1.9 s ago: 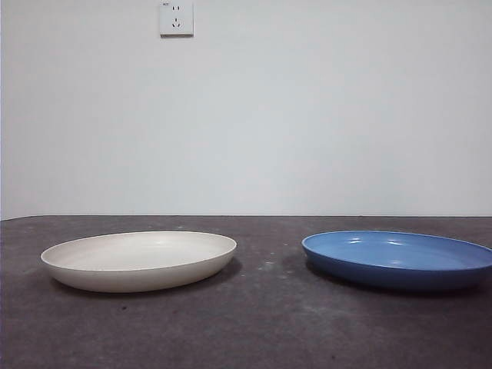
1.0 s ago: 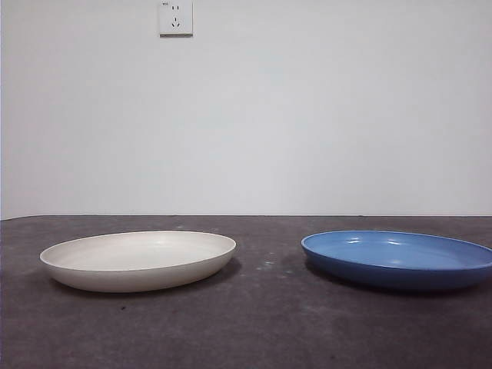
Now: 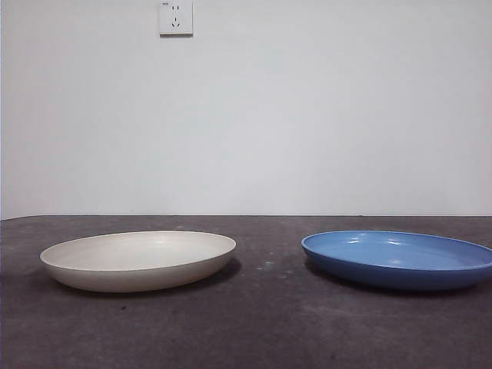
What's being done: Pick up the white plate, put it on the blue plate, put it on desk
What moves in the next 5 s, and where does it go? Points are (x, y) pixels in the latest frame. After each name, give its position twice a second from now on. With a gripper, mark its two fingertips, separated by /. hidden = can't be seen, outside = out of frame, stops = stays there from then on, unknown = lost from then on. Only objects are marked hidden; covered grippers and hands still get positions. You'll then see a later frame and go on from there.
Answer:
left gripper: outside outside outside outside (4, 94)/(64, 66) (28, 177)/(91, 154) (41, 234)/(103, 217) (47, 258)/(108, 242) (60, 255)/(92, 248) (69, 254)/(78, 252) (69, 254)/(73, 254)

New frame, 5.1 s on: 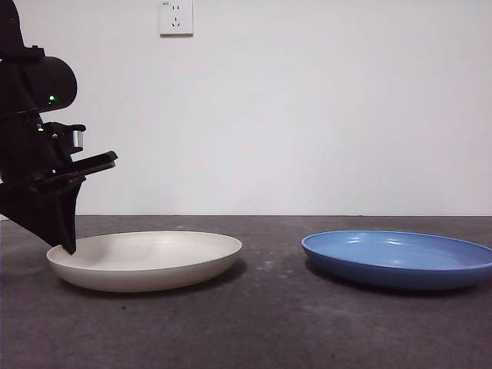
white plate: (145, 261) (182, 178) (249, 135) (330, 156) (393, 223) (396, 248) stops
left gripper: (68, 254)/(72, 254) (107, 178)/(111, 177) (170, 141)/(174, 139) (244, 161)/(248, 158) (300, 214)/(304, 212) (296, 230)/(322, 222) (280, 151)/(319, 136) (182, 16)/(219, 0) (136, 30)/(170, 0) (123, 32)/(156, 0) (125, 30)/(157, 0)

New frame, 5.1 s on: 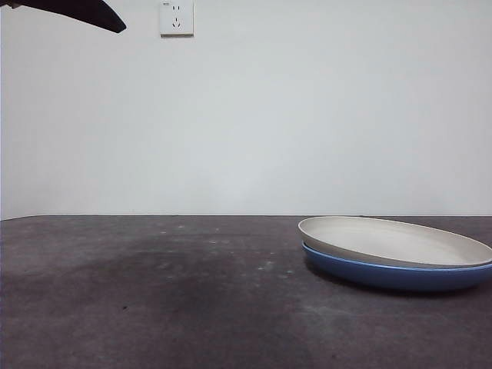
white plate: (396, 248) (396, 248) (396, 248) (396, 248) (396, 248) (395, 248) (388, 212) (347, 167) (274, 180) (256, 232) (256, 246)
blue plate: (399, 260) (399, 260) (399, 260) (399, 260) (399, 260) (398, 261) (391, 224) (348, 181) (277, 195) (260, 247) (260, 258)
right gripper: outside (463, 149)/(490, 166) (446, 204)/(490, 220) (448, 237)/(484, 248) (462, 252)/(476, 255) (468, 255)/(473, 257) (460, 213)/(465, 215) (419, 171)/(424, 174) (351, 186)/(356, 189) (334, 234)/(340, 237) (329, 244)/(344, 250)

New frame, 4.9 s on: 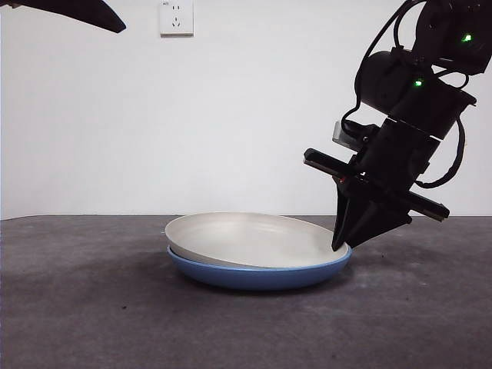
left gripper: (125, 30)/(157, 0) (123, 31)/(156, 0) (123, 31)/(156, 0) (123, 31)/(156, 0) (123, 31)/(156, 0) (123, 30)/(156, 0) (131, 11)/(141, 1) (133, 5)/(137, 1) outside outside outside
right gripper: (334, 251)/(340, 253) (315, 226)/(355, 243) (329, 128)/(368, 149) (378, 32)/(419, 67) (411, 0)/(449, 37) (412, 0)/(449, 37) (424, 9)/(437, 21) (428, 12)/(434, 17) stops

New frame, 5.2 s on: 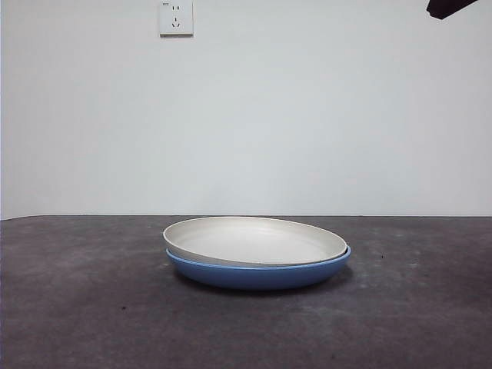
right gripper: (428, 12)/(434, 17) (428, 12)/(434, 17) (428, 12)/(434, 17) (428, 12)/(434, 17) (428, 12)/(434, 17) (438, 6)/(444, 10) (450, 0)/(457, 0) outside outside outside outside

